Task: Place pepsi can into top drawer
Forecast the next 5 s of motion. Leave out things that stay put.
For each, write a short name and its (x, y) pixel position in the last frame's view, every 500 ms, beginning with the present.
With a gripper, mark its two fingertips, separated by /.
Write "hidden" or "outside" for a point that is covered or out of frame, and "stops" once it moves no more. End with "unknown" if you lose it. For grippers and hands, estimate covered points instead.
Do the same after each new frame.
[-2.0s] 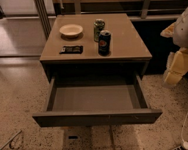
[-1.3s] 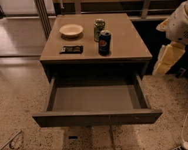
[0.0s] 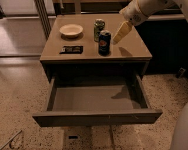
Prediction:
blue pepsi can: (105, 43) (105, 43) (105, 43) (105, 43) (105, 43) (104, 43) (104, 42) (104, 43) (106, 43) (104, 46) (106, 53)
robot gripper: (113, 43)/(120, 12) (106, 45)/(113, 16) (101, 48)/(108, 22) (101, 49)/(107, 24) (100, 50)/(106, 27) (100, 47)/(105, 29) (100, 45)/(104, 32) (101, 45)/(104, 32) (103, 46)/(104, 30) (102, 49)/(102, 32) (104, 56)/(103, 39)

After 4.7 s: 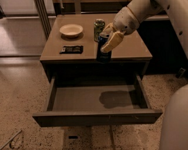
blue pepsi can: (104, 47) (107, 55) (107, 69) (107, 85) (108, 91) (108, 92) stops
robot gripper: (103, 51)/(102, 33) (104, 59)/(104, 42) (104, 73)/(104, 57) (104, 89)/(104, 74) (105, 94)/(104, 80) (106, 96)/(105, 82) (105, 97)/(104, 83) (105, 97)/(104, 83) (106, 100)/(105, 81) (108, 104)/(106, 76) (109, 105)/(106, 75)

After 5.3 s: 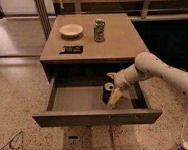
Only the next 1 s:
robot gripper: (110, 105)/(107, 74) (111, 102)/(109, 70) (115, 97)/(113, 63)

